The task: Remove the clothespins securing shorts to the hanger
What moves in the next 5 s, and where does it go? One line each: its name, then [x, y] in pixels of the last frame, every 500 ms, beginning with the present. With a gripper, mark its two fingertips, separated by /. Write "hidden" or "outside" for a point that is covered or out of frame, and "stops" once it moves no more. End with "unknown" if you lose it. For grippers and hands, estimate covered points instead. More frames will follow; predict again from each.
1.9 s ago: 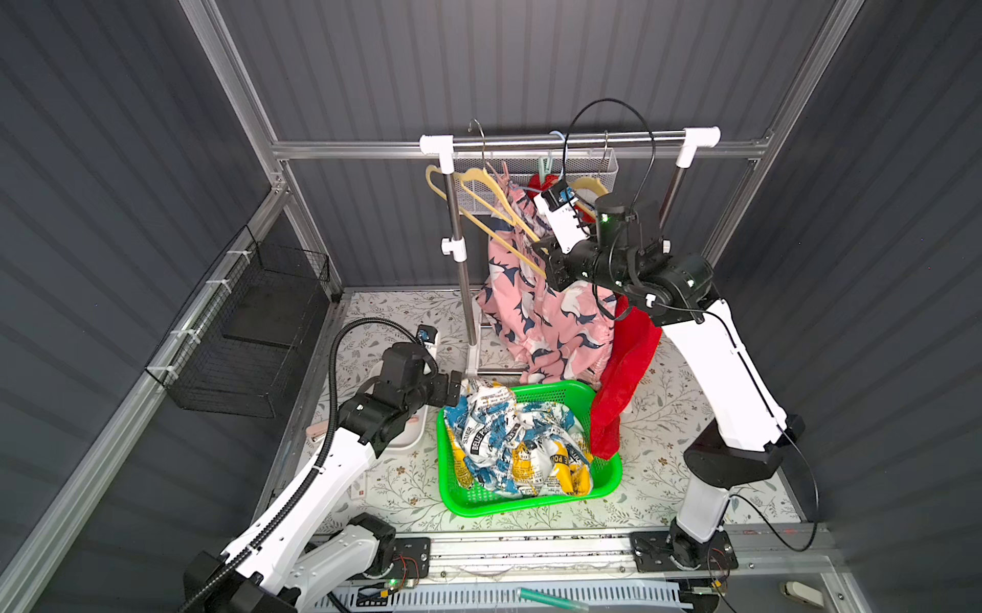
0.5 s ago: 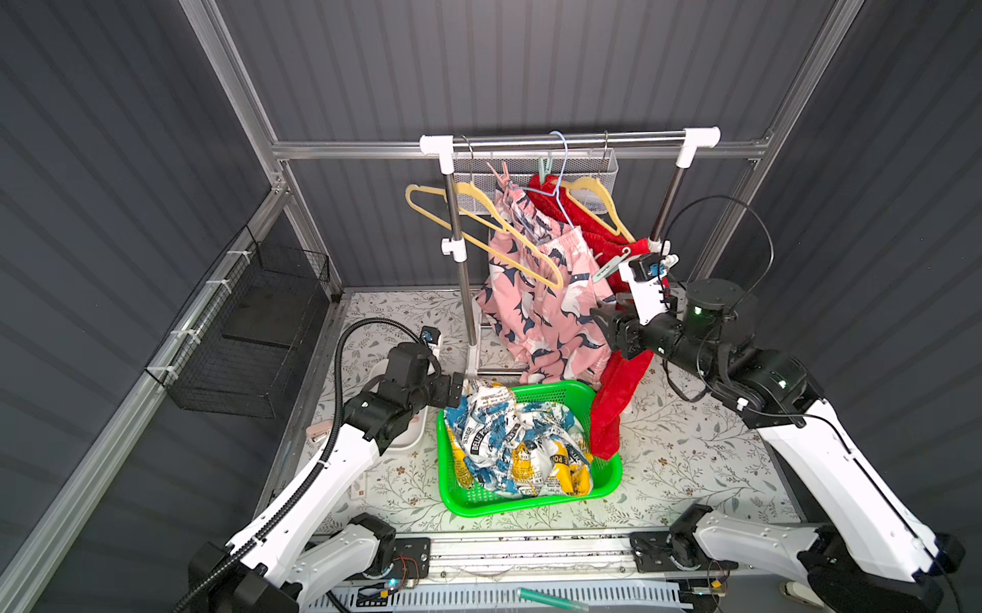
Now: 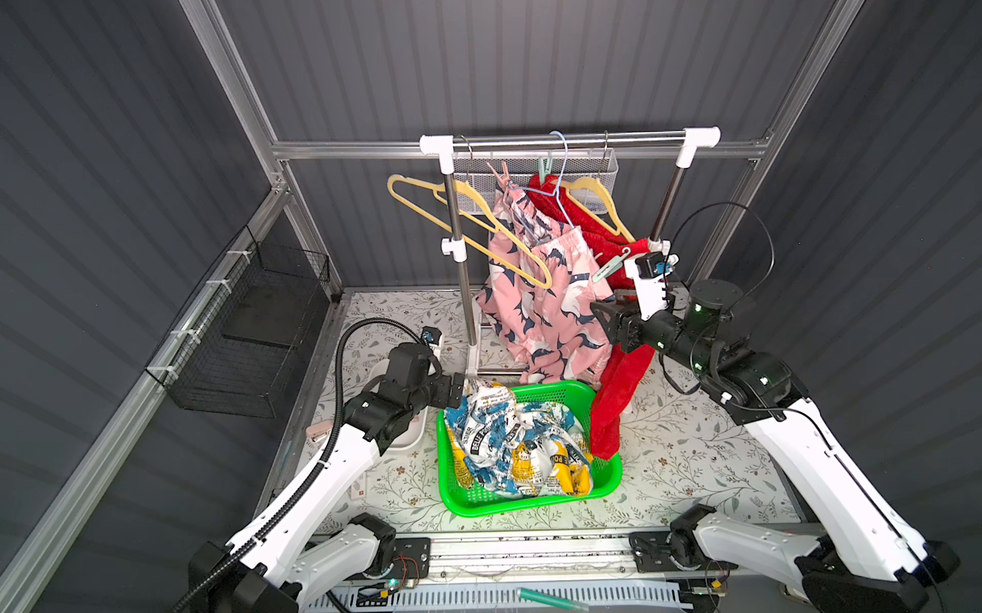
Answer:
pink patterned shorts: [545, 303] [545, 303] [548, 295] [551, 286] [558, 286] [572, 299] [596, 330] [621, 371] [630, 397] [618, 393] [590, 378]
light blue wire hanger: [554, 222] [554, 222] [561, 215] [568, 207] [579, 209] [595, 225] [618, 259] [640, 300] [625, 316] [606, 307] [574, 286]
pink clothespin: [503, 172] [503, 172] [507, 166] [512, 161] [518, 161] [528, 170] [533, 200] [531, 234] [508, 258] [493, 256] [470, 246]
mint green clothespin: [611, 265] [608, 267] [618, 263] [629, 258] [646, 264] [672, 285] [725, 322] [783, 369] [764, 375] [741, 360] [702, 328]
robot's left gripper: [422, 368]/[462, 378] [422, 368]/[462, 378] [423, 369]/[462, 378] [423, 369]/[463, 379] [423, 369]/[463, 379] [423, 369]/[463, 379] [424, 371]/[463, 382] [437, 370]/[474, 383] [485, 354]/[507, 374] [494, 340]/[494, 340] [477, 372]/[477, 372]
robot's right gripper: [591, 304]/[613, 292] [582, 292]/[591, 287] [590, 284]/[590, 284] [609, 279]/[610, 278] [623, 282]/[623, 282] [648, 310]/[648, 309] [694, 343]/[695, 343] [735, 395]/[735, 395] [717, 400]/[717, 400] [708, 390]/[709, 389] [666, 357]/[666, 356]

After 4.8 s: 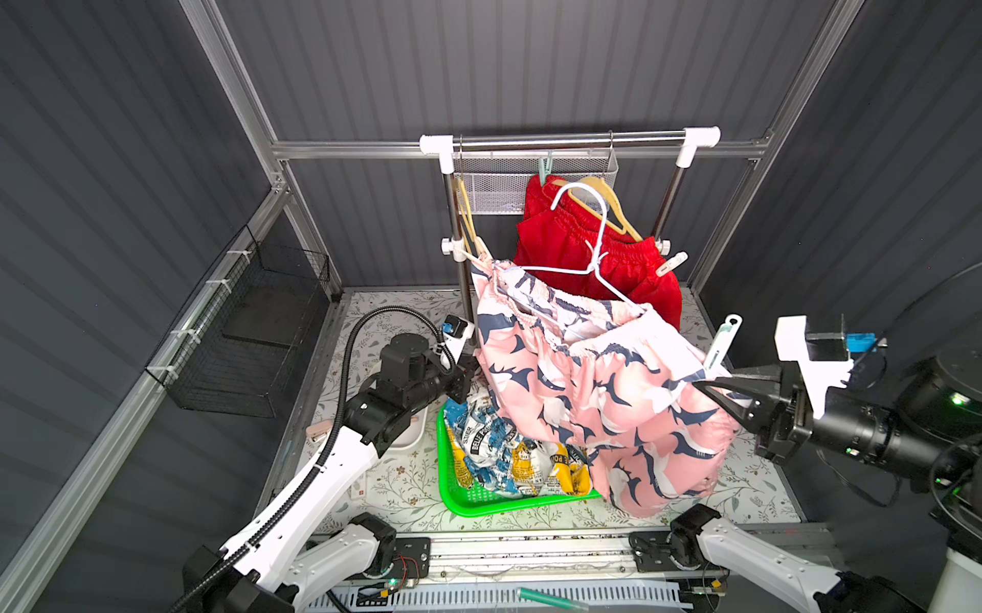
pink patterned shorts: [603, 385] [570, 367] [541, 351] [524, 361] [517, 374] [509, 388] [483, 383] [466, 379] [476, 384] [496, 402] [509, 420]
light blue wire hanger: [591, 296] [548, 272] [512, 258] [496, 283] [493, 307] [491, 331] [454, 325] [441, 319] [460, 332] [492, 364] [495, 393]
pink clothespin: [482, 250] [451, 240] [421, 232] [405, 256] [408, 276] [411, 296] [383, 290] [373, 280] [391, 289] [424, 322] [432, 359]
mint green clothespin: [721, 343] [673, 304] [631, 279] [607, 307] [594, 336] [580, 365] [538, 365] [520, 364] [539, 380] [571, 410] [571, 431]
robot's left gripper: [481, 360]/[481, 360] [477, 384]/[477, 384] [479, 392]/[479, 392] [477, 423]/[477, 423] [472, 422]/[472, 422] [461, 423]/[461, 423] [446, 412]/[446, 412] [422, 400]/[422, 400] [436, 399]/[436, 399] [460, 410]/[460, 410] [449, 421]/[471, 419]
robot's right gripper: [688, 373]/[688, 372] [644, 337]/[644, 336] [611, 318]/[611, 317] [589, 351]/[589, 350] [579, 376]/[579, 375] [566, 389]/[566, 389] [526, 385]/[526, 385] [500, 381]/[501, 381] [531, 397]/[532, 396] [560, 429]/[560, 428] [560, 450]/[561, 450]

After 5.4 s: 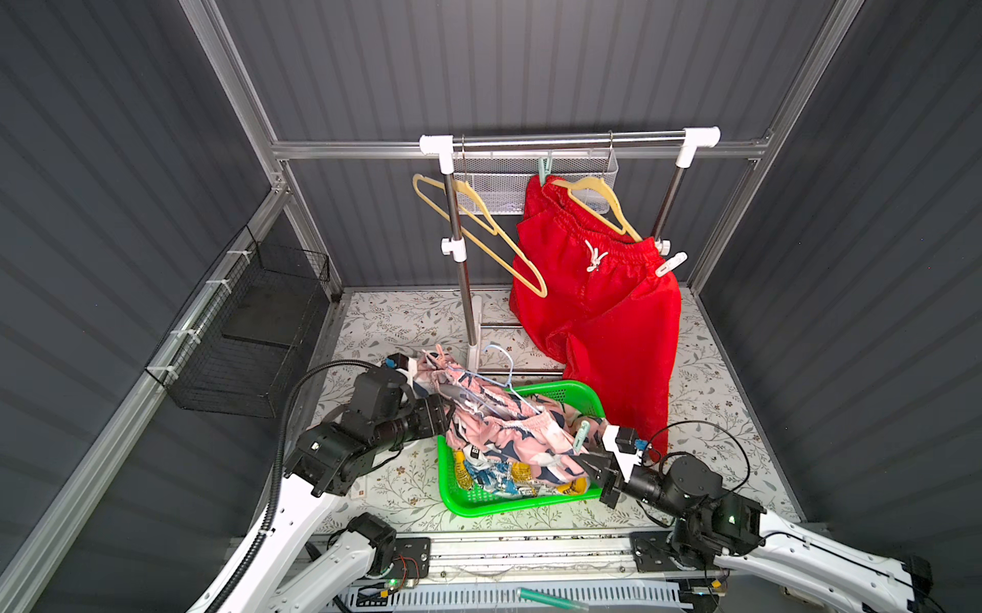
robot's left gripper: [426, 411]/[454, 405] [416, 370]/[447, 356] [423, 359]/[452, 340] [429, 350]/[449, 334] [428, 353]/[444, 342] [429, 355]/[445, 344] [437, 353]/[445, 348] [434, 339]/[440, 335] [402, 345]/[409, 341] [384, 383]/[390, 380] [387, 375]/[393, 373]

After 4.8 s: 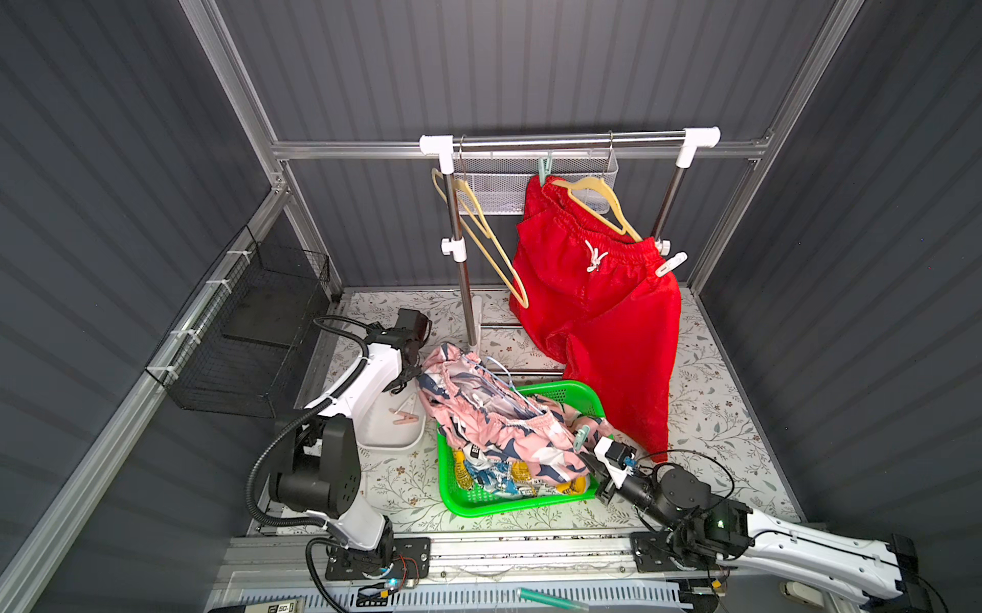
mint green clothespin: [580, 440] [580, 440] [580, 440] [577, 440] [580, 437] [585, 434] [584, 434] [582, 433] [582, 423] stops
robot's left gripper: [386, 379]/[392, 377] [386, 374]/[396, 371] [377, 370]/[407, 360] [408, 366]/[441, 360] [437, 352]/[462, 359] [479, 362]/[498, 383] [510, 364]/[525, 384] [517, 363]/[525, 370] [519, 363]/[520, 364] stops
robot's right gripper: [573, 445]/[573, 445] [573, 445]/[573, 445] [573, 445]/[573, 445] [570, 447]/[570, 446] [575, 444]/[575, 444] [576, 442]/[576, 442] [575, 442]/[576, 442] [573, 442]/[574, 442] [574, 443]/[577, 438] [573, 453]/[590, 430] [575, 427]/[594, 410]

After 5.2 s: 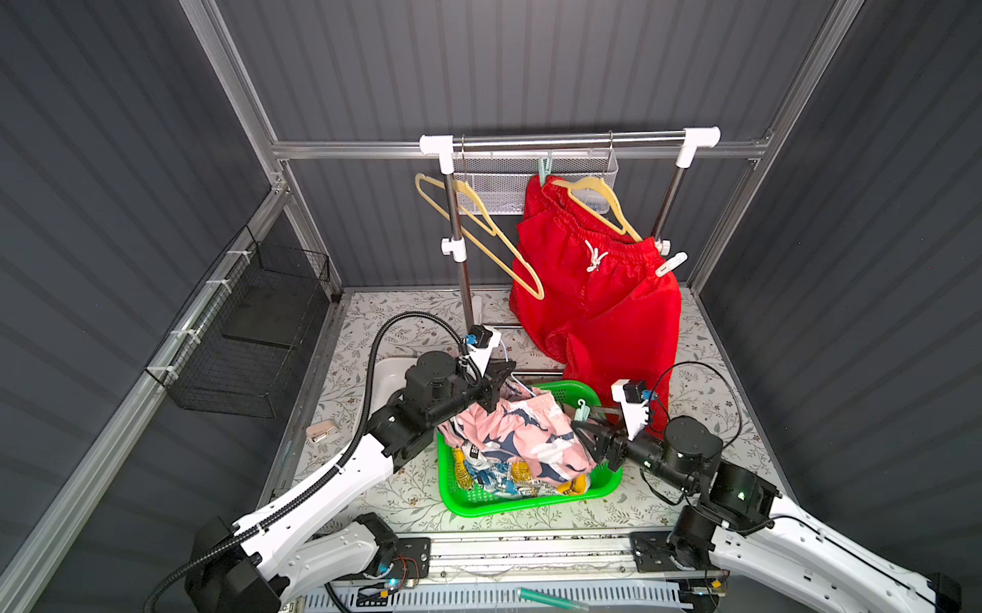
light blue wire hanger: [511, 386] [511, 388] [509, 391] [505, 398] [501, 408] [496, 414] stops
mint green clothespin: [580, 415] [578, 418] [575, 415] [580, 409] [564, 404] [550, 399] [527, 391] [490, 375] [455, 362] [426, 359] [412, 370]
robot's left gripper: [513, 363]/[515, 364] [513, 365]/[514, 366] [512, 367]/[514, 368] [506, 374]/[508, 374] [477, 387]/[501, 396] [433, 399]/[465, 403] [407, 387]/[445, 388] [396, 369]/[435, 369] [365, 370]/[400, 362] [356, 406]/[384, 391] [353, 417]/[381, 400]
robot's right gripper: [571, 423]/[587, 409] [567, 417]/[577, 408] [566, 411]/[570, 407] [573, 395]/[576, 392] [556, 389]/[559, 386] [544, 388]/[547, 385] [520, 385]/[523, 381] [482, 371]/[486, 367] [444, 346]/[448, 343] [414, 348]/[417, 345] [398, 357]/[401, 354]

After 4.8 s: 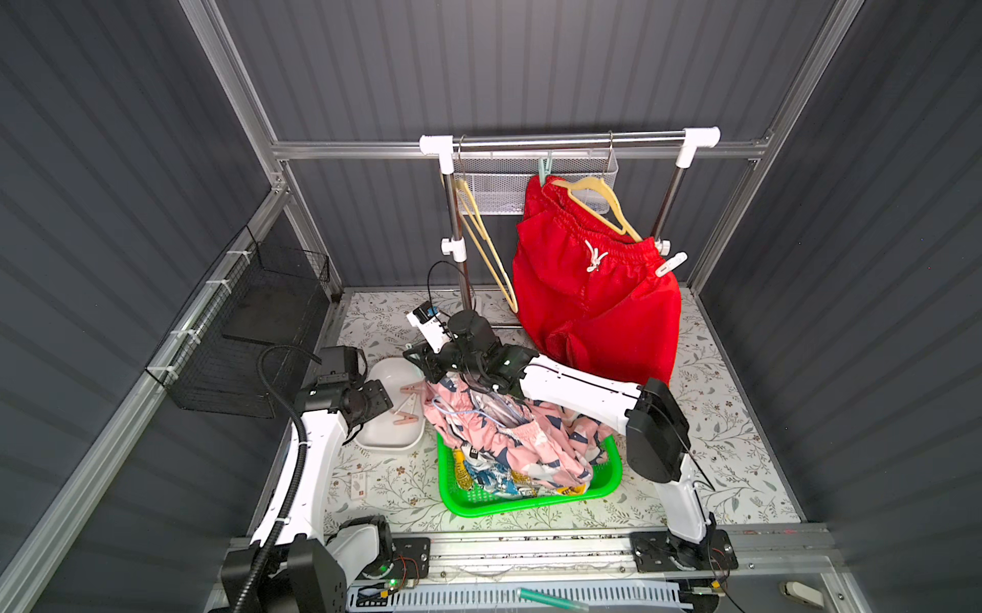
mint green clothespin: [414, 365] [408, 377] [411, 389] [413, 401] stops
robot's left gripper: [355, 416]/[382, 400] [351, 417]/[380, 400] [348, 417]/[377, 400] [348, 416]/[377, 399] [353, 414]/[384, 395] [365, 409]/[402, 391] [372, 407]/[408, 390] stops
robot's right gripper: [403, 355]/[407, 351] [392, 362]/[396, 358] [390, 375]/[398, 367] [392, 364]/[406, 352] [411, 329]/[428, 314] [473, 380]/[490, 359] [495, 416]/[509, 392] [485, 417]/[493, 401] [483, 417]/[489, 402] [470, 417]/[476, 403] [469, 402]/[470, 400]

